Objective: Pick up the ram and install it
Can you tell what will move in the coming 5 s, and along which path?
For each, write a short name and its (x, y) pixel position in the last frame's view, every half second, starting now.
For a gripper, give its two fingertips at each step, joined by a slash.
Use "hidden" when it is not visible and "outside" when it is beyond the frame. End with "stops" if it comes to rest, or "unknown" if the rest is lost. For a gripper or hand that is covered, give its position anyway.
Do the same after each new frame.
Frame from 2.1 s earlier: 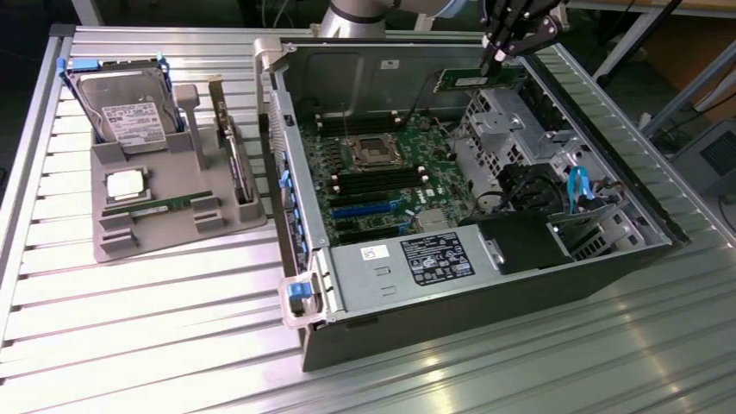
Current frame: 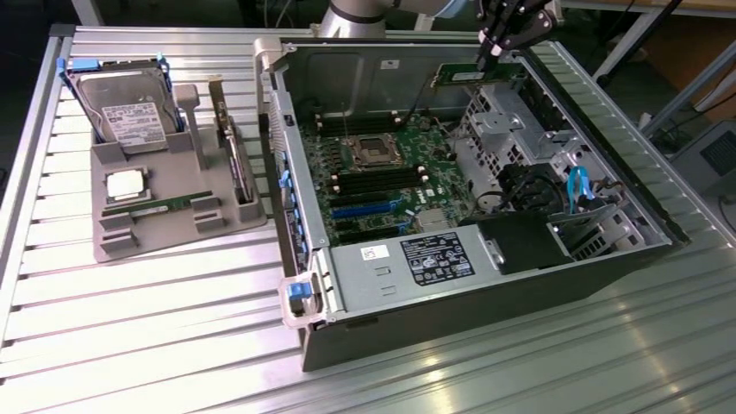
green RAM stick: (477, 74) (472, 76) (459, 80) (447, 93) (436, 106) (425, 119) (413, 134) (409, 147) (404, 154) (400, 157) (396, 162)
black robot gripper: (483, 71)/(481, 67) (478, 73)/(476, 69) (465, 78)/(463, 74) (452, 91)/(451, 87) (441, 103)/(440, 99) (429, 117)/(428, 113) (418, 133)/(417, 128) (413, 147)/(412, 143) (408, 153)/(407, 148) (403, 156)/(402, 151) (398, 160)/(397, 156)

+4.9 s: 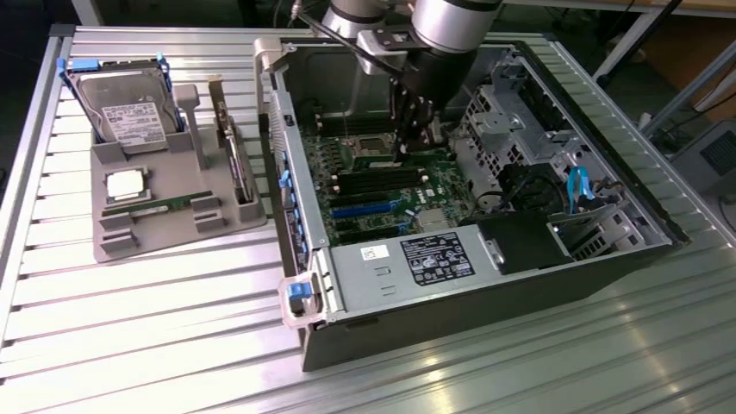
green RAM stick: (397, 161) (392, 164) (389, 166) (388, 169) (386, 171) stops
black robot gripper: (399, 160)/(398, 155) (395, 163)/(394, 158) (392, 165)/(391, 161) (391, 167)/(390, 163) (390, 170)/(389, 166) stops

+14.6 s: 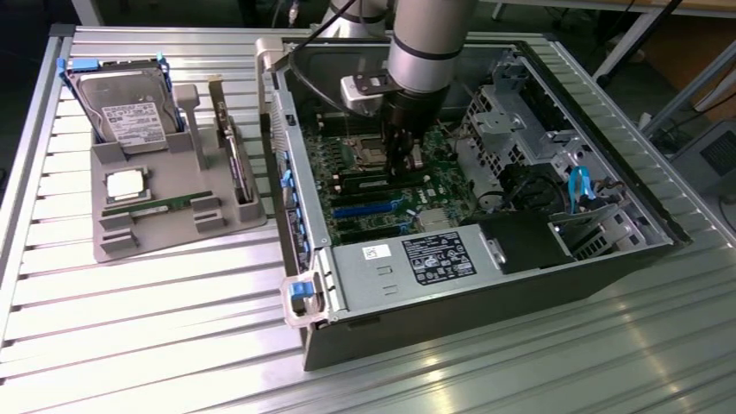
black robot gripper: (391, 181)/(390, 176) (405, 172)/(404, 168) (418, 164)/(417, 159) (432, 156)/(431, 151) (441, 151)/(440, 146) (444, 151)/(443, 146) (441, 151)/(440, 147) (439, 153)/(437, 148) (437, 155)/(435, 151) (434, 160)/(433, 156) (427, 163)/(426, 159)

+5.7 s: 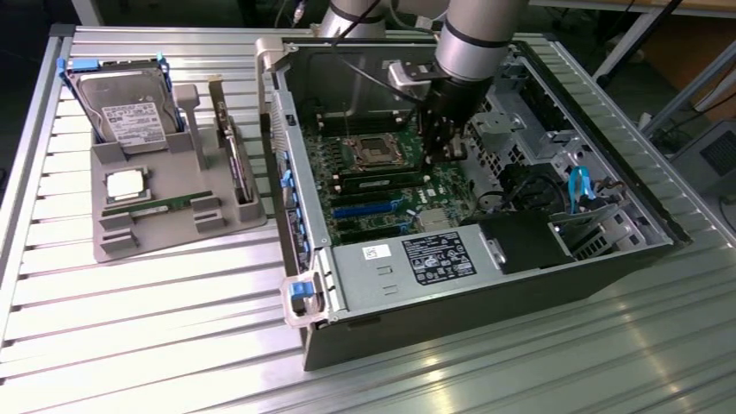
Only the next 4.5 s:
black robot gripper: (424, 170)/(423, 166) (411, 171)/(410, 166) (397, 172)/(396, 167) (384, 173)/(382, 168) (370, 173)/(369, 169) (364, 175)/(363, 170) (363, 176)/(362, 172) (363, 176)/(361, 171) (378, 171)/(377, 166) (403, 169)/(401, 164)

